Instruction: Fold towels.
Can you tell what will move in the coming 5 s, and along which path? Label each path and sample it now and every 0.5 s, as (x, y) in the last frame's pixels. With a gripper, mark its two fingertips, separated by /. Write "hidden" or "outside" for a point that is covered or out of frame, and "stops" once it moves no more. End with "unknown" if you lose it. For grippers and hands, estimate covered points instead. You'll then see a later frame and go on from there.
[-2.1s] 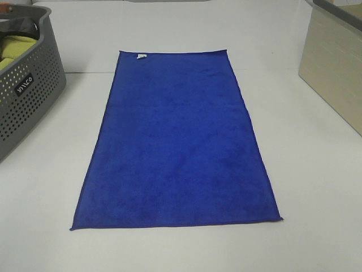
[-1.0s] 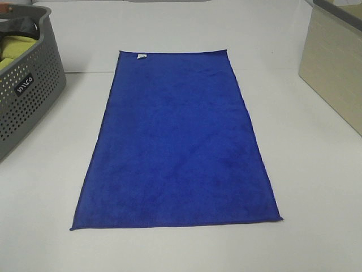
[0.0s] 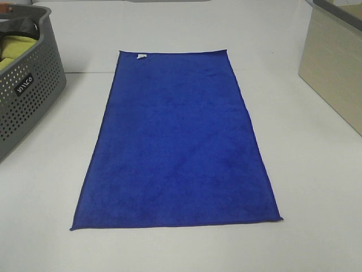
left gripper: outside outside outside outside outside outside outside outside (26, 154)/(5, 171) (68, 194)/(41, 210) (93, 204)/(65, 218)
right gripper: outside outside outside outside outside outside outside outside (339, 159)/(357, 170) (287, 190)/(323, 201) (263, 199)/(294, 213)

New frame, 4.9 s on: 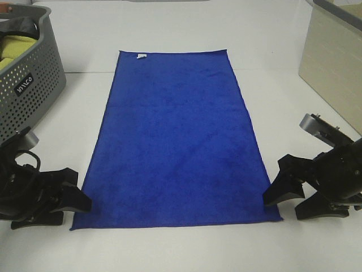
blue towel: (175, 144) (176, 144) (174, 144) (173, 145) (171, 164) (171, 181) (171, 165) (173, 136) (171, 116) (170, 106) (170, 106)
left gripper: (90, 205)/(62, 219) (110, 199)/(83, 213) (107, 198)/(88, 208) (94, 202)/(91, 207) (74, 242)/(70, 247) (58, 270)/(55, 271) (77, 212)/(74, 219) (102, 133)/(99, 138) (116, 76)/(113, 80) (120, 54)/(117, 58) (123, 58)/(118, 61)
right gripper: (264, 201)/(296, 214) (251, 188)/(280, 203) (234, 193)/(256, 201) (251, 205)/(254, 209) (271, 233)/(274, 238) (283, 268)/(287, 270) (266, 203)/(269, 208) (243, 111)/(246, 115) (227, 70)/(230, 72) (222, 60)/(225, 62) (219, 68)/(228, 71)

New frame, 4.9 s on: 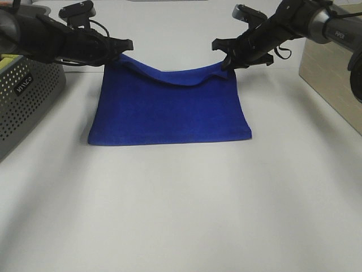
blue towel: (170, 105) (170, 110) (170, 110) (170, 110) (170, 114) (172, 128) (173, 142) (176, 137) (171, 117) stops
left gripper: (120, 57)/(117, 60) (130, 61)/(122, 65) (114, 88)/(92, 96) (114, 108)/(85, 118) (121, 124)/(94, 132) (114, 143)/(98, 149) (107, 162)/(102, 165) (108, 144)/(104, 147) (112, 105)/(108, 107) (121, 101)/(115, 104) (129, 92)/(107, 102)
right gripper: (222, 66)/(226, 69) (212, 71)/(235, 76) (215, 79)/(242, 86) (220, 99)/(248, 107) (227, 125)/(253, 133) (240, 144)/(256, 148) (252, 162)/(258, 164) (254, 147)/(259, 149) (242, 104)/(246, 106) (237, 110)/(241, 111) (224, 108)/(251, 118)

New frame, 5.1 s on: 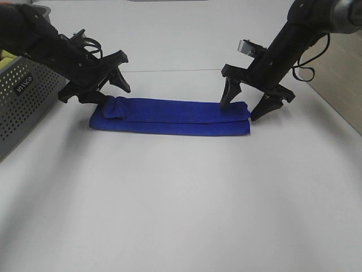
blue towel: (170, 117) (170, 117) (170, 117) (170, 116) (171, 112) (171, 107) (175, 108) (179, 111) stops
left gripper: (130, 91)/(106, 101) (126, 99)/(101, 107) (122, 106)/(96, 113) (124, 105)/(100, 111) (137, 88)/(121, 93) (150, 71)/(142, 75) (174, 72)/(163, 77) (186, 56)/(168, 65) (155, 27)/(136, 39) (123, 19)/(103, 30) (116, 24)/(95, 33)
right gripper: (222, 108)/(252, 119) (226, 103)/(258, 112) (231, 97)/(264, 106) (234, 94)/(268, 102) (234, 94)/(268, 102) (234, 95)/(268, 102) (233, 95)/(267, 103) (218, 77)/(250, 92) (172, 64)/(201, 86) (150, 72)/(176, 94) (175, 83)/(200, 101)

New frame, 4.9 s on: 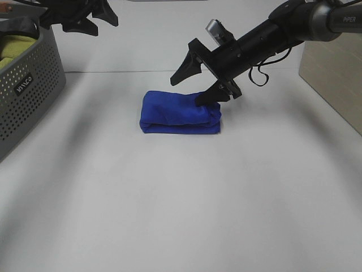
left gripper: (117, 24)/(97, 33) (108, 24)/(86, 32) (99, 24)/(76, 30) (54, 8)/(25, 9) outside outside outside outside outside outside outside
right gripper: (173, 83)/(197, 103) (190, 78)/(219, 93) (208, 73)/(241, 83) (231, 63)/(270, 72) (294, 94)/(343, 96) outside outside outside outside outside outside

